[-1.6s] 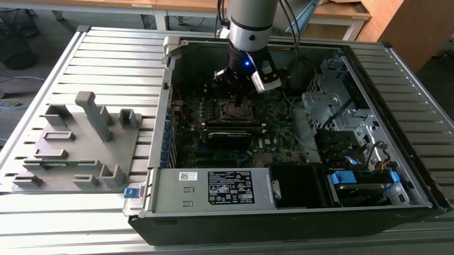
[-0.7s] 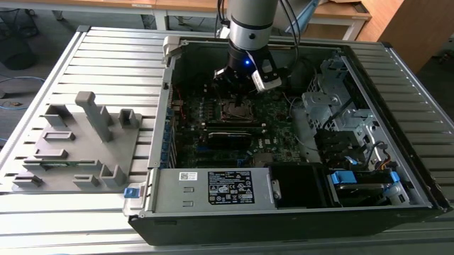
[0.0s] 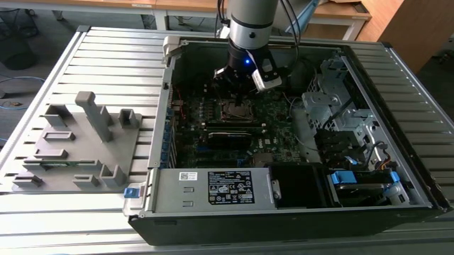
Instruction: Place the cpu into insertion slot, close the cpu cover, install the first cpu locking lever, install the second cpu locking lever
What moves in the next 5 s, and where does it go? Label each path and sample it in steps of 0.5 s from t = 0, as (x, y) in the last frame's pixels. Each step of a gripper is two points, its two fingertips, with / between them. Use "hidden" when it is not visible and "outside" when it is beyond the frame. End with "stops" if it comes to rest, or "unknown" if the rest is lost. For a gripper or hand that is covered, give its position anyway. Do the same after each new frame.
gripper: (241, 104)/(240, 104) (241, 104)/(240, 104) (241, 104)/(240, 104) (241, 102)/(240, 102) (241, 100)/(241, 100) (241, 98)/(241, 98) (240, 98)/(240, 98) (236, 99)/(236, 99) (232, 99)/(232, 99) stops

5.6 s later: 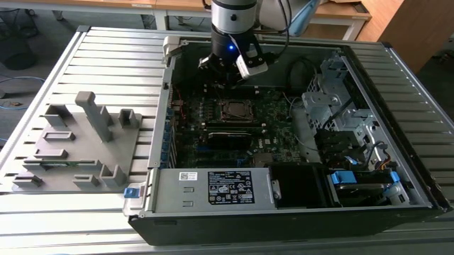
gripper: (229, 96)/(229, 96) (222, 97)/(222, 97) (216, 97)/(215, 97) (214, 94)/(214, 94) (214, 93)/(213, 93) (213, 93)/(213, 93) (213, 92)/(213, 92) (213, 89)/(213, 89) (211, 89)/(211, 89) (210, 87)/(210, 87) (210, 85)/(210, 85)

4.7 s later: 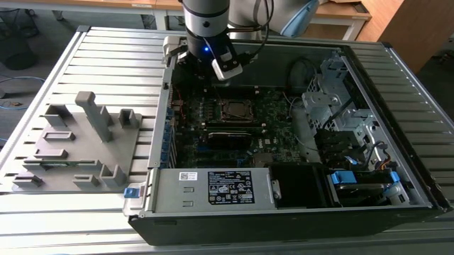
metal CPU locking lever: (216, 92) (216, 92) (217, 92) (218, 91) (220, 90) (222, 89) (229, 92) (233, 94) stops
gripper: (210, 86)/(210, 86) (210, 84)/(210, 84) (210, 83)/(210, 83) (213, 83)/(212, 83) (217, 83)/(216, 83) (221, 83)/(220, 83) (224, 83)/(224, 83) (227, 83)/(227, 83) stops

